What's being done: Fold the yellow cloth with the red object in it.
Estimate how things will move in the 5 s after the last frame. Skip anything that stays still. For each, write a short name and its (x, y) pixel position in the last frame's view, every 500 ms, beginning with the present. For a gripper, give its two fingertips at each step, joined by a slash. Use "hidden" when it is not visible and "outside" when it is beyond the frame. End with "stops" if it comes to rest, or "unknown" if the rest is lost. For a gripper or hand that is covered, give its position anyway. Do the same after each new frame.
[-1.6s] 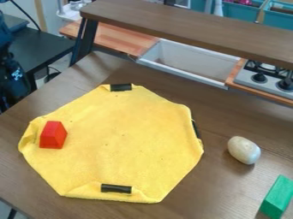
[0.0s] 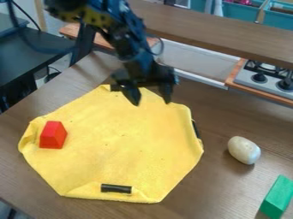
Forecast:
yellow cloth: (117, 144) (117, 144) (117, 144) (117, 144) (117, 144) (117, 144) (117, 144) (116, 144) (115, 144) (113, 144) (103, 145)
robot gripper: (137, 106)/(168, 104) (153, 116)/(183, 113) (169, 126)/(199, 121) (183, 134)/(211, 129) (187, 136)/(207, 132) (191, 137)/(203, 136) (192, 138)/(199, 137) (190, 138)/(197, 136) (187, 137)/(194, 136) (178, 135)/(185, 134) (141, 128)/(149, 127)

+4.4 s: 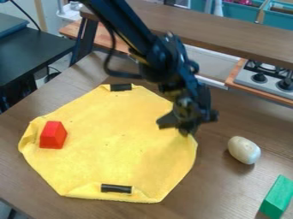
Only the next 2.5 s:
yellow cloth: (115, 144) (105, 145) (95, 146) (85, 141) (72, 138) (63, 137)
robot gripper: (185, 136)/(192, 135) (149, 130)/(156, 128) (112, 123)/(120, 121) (71, 121)/(80, 120) (36, 117)/(46, 117) (13, 119)/(24, 120)

